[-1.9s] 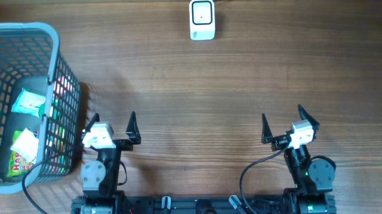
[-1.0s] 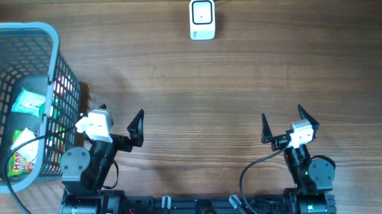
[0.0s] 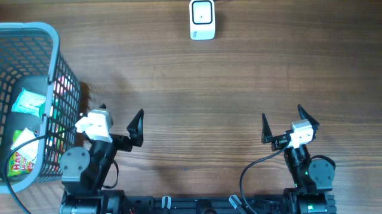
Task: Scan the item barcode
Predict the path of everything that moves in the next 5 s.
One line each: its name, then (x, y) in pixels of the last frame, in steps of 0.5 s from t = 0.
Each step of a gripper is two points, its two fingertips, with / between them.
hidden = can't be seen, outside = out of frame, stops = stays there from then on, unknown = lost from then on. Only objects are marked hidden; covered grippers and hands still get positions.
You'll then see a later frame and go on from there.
green-lidded jar: (49, 111) (49, 111) hidden hidden hidden (49, 111) (49, 111) hidden (36, 98) (75, 29) (233, 94)
robot's left gripper: (108, 104)/(141, 110) (100, 96)/(135, 103) (77, 79)/(118, 80) (91, 77)/(127, 75) (3, 86)/(28, 52) (21, 120)/(29, 88) (47, 118)/(59, 90) (59, 126)/(67, 108) (34, 109)/(44, 92) (72, 35)/(85, 15) (224, 89)/(243, 93)

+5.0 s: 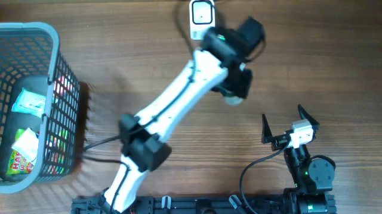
green-lidded jar: (233, 94) (226, 96) (223, 98) stops
robot's left gripper: (224, 89)/(243, 93) (225, 86)/(234, 100) (224, 84)/(217, 109) (219, 61)/(212, 91) (67, 43)/(111, 44) outside/(25, 60) (5, 90)/(30, 58) outside/(18, 88) (10, 138)/(28, 109) (23, 149)/(45, 125) (16, 152)/(38, 128)

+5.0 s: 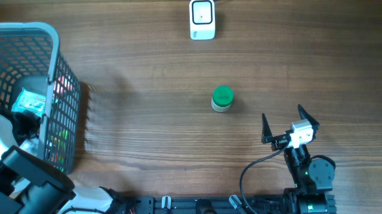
white packet: (27, 145) (29, 144) (29, 138) (19, 112) (53, 65) (141, 83) (188, 108) (193, 116) stops
robot's left gripper: (16, 152)/(38, 128) (33, 150)/(49, 130) (34, 139)/(45, 124) (3, 112)/(16, 95) (25, 55)/(36, 44) (151, 84)/(166, 75) (184, 118)/(201, 109) (178, 120)/(201, 103) (149, 90)/(176, 74) (115, 70)/(142, 51) (35, 53)/(66, 24)

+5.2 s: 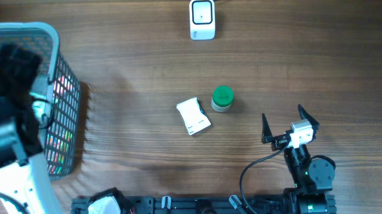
teal wipes packet: (30, 103) (30, 103) (31, 103) (29, 93) (22, 66) (115, 92) (164, 112) (166, 118) (169, 125) stops
robot's left gripper: outside/(15, 48) (16, 112)/(21, 80) (33, 108)/(46, 82) (40, 108)/(43, 103) (23, 82)/(26, 73) (138, 69)/(147, 63) (164, 124)/(172, 120) (159, 125)/(183, 111) (73, 74)/(98, 46) (13, 134)/(20, 98) (39, 166)/(48, 135)

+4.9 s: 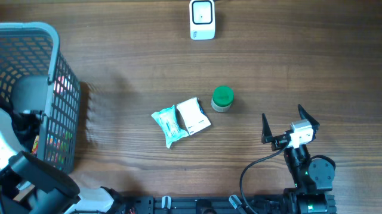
green-lidded jar: (222, 99) (222, 99) (222, 99) (222, 99) (222, 99) (220, 98) (215, 98) (209, 97) stops
Haribo candy bag: (37, 146) (37, 146) (37, 146) hidden (132, 51) (231, 73) (235, 86) (239, 99) (240, 102) stops
robot's left gripper: (38, 158)/(47, 127) (36, 169)/(43, 139) (47, 151)/(47, 151) outside (153, 59)/(154, 59) (249, 81)/(249, 81) (256, 102)/(256, 102) (234, 103)/(234, 103) (237, 84)/(269, 79) (129, 38)/(164, 21) (9, 103)/(14, 61)

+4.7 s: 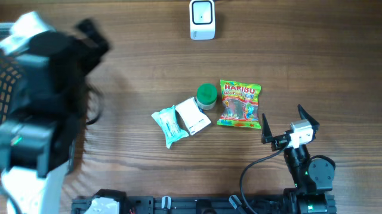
small red and white packet: hidden hidden hidden (61, 85) (61, 85) (61, 85) (66, 86) (85, 86) (104, 85) (135, 96) (171, 110)
robot's left gripper: (62, 51)/(92, 23) (14, 104)/(17, 67) (5, 98)/(17, 67) (30, 95)/(46, 79) (42, 93)/(54, 83) (48, 93)/(62, 82) (57, 87)/(57, 87) (22, 85)/(22, 85) (67, 89)/(67, 89) (163, 111)/(163, 111) (189, 122)/(190, 121)

